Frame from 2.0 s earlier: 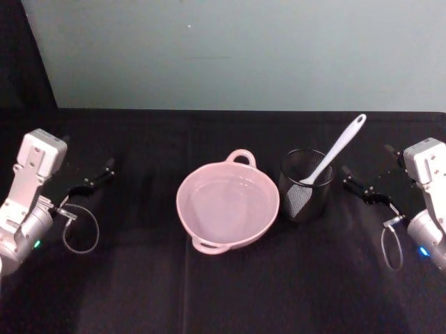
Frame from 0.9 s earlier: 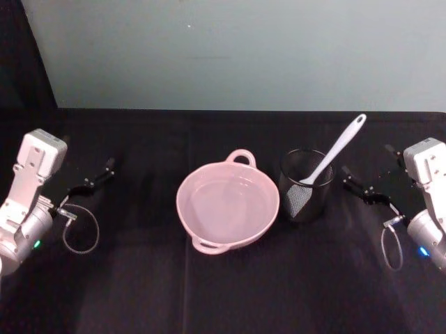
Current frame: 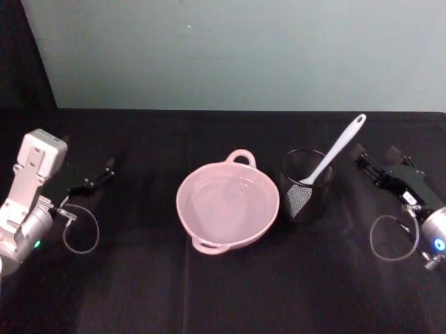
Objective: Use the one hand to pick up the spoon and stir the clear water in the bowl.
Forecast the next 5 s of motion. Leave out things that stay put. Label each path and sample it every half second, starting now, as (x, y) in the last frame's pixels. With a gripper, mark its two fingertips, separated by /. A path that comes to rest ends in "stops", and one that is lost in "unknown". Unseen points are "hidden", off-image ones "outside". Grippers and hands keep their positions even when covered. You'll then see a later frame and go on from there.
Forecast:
white spatula spoon: (323, 166) (323, 166) (323, 166) (323, 166) (322, 157) (321, 136) (320, 120) (320, 117) (318, 116) (275, 121) (234, 144)
robot's right gripper: (354, 150)/(388, 151) (341, 131)/(368, 138) (342, 122)/(360, 132) (344, 122)/(351, 126) (346, 113)/(349, 114) (328, 85)/(334, 84) (317, 64)/(323, 62) (318, 65)/(324, 62) (318, 65)/(324, 63) (275, 63)/(280, 60) (210, 98)/(215, 95)

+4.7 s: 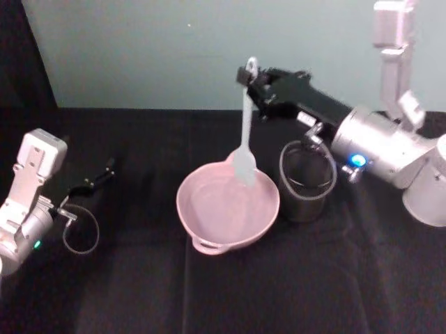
white spatula spoon: (247, 125) (226, 156) (212, 170) (214, 161) (232, 151) (220, 163) (208, 175) (208, 161) (227, 148) (220, 163) (207, 166)
robot's right gripper: (239, 76)/(244, 73) (203, 116)/(207, 113) (195, 134)/(200, 130) (200, 114)/(204, 111) (233, 107)/(238, 105) (230, 127)/(235, 124) (189, 133)/(193, 130) (182, 111)/(187, 108) (215, 102)/(219, 100) (224, 118)/(229, 115) (190, 124)/(195, 121)

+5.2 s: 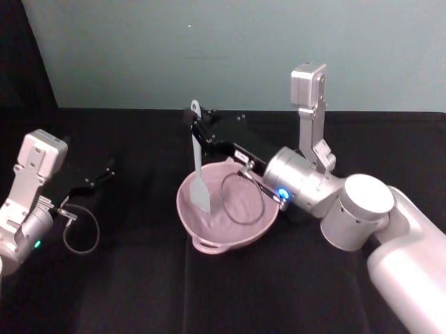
white spatula spoon: (198, 159) (220, 140) (247, 149) (219, 162) (221, 158) (230, 148) (231, 156) (213, 161) (211, 149) (230, 145) (234, 156)
robot's right gripper: (186, 113)/(190, 110) (211, 93)/(215, 91) (240, 102)/(245, 100) (210, 119)/(215, 116) (194, 104)/(198, 102) (220, 94)/(224, 92) (229, 110)/(234, 107) (199, 121)/(204, 118) (197, 102)/(202, 99) (226, 98)/(231, 95) (225, 114)/(229, 111)

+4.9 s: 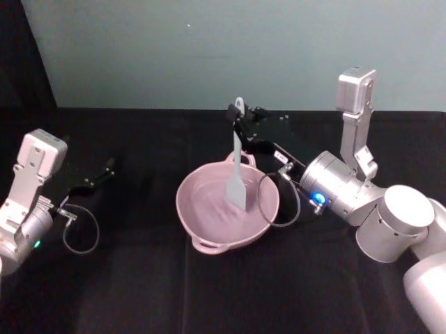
white spatula spoon: (238, 157) (220, 153) (211, 148) (233, 144) (235, 158) (212, 165) (211, 149) (218, 151) (228, 159) (232, 148) (232, 123)
robot's right gripper: (230, 111)/(234, 108) (199, 120)/(203, 117) (202, 98)/(207, 96) (229, 96)/(234, 94) (230, 114)/(234, 112) (199, 122)/(203, 119) (198, 103)/(202, 101) (230, 94)/(235, 91) (239, 110)/(243, 108) (203, 115)/(208, 112) (204, 91)/(209, 88)

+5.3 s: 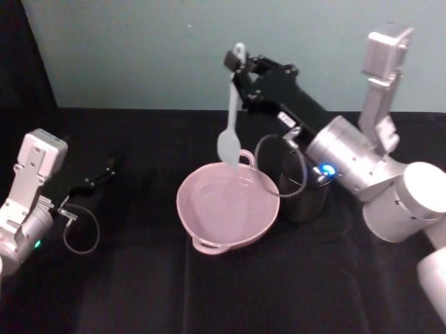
white spatula spoon: (233, 109) (295, 100) (326, 117) (326, 134) (320, 146) (313, 157) stops
robot's right gripper: (228, 59)/(233, 55) (308, 40)/(314, 37) (341, 65)/(346, 64) (338, 93)/(343, 93) (325, 106)/(329, 107) (328, 111)/(333, 112) (325, 111)/(342, 115) (325, 127)/(351, 133) (338, 149)/(369, 151) (355, 156)/(397, 149) (350, 165)/(391, 146)

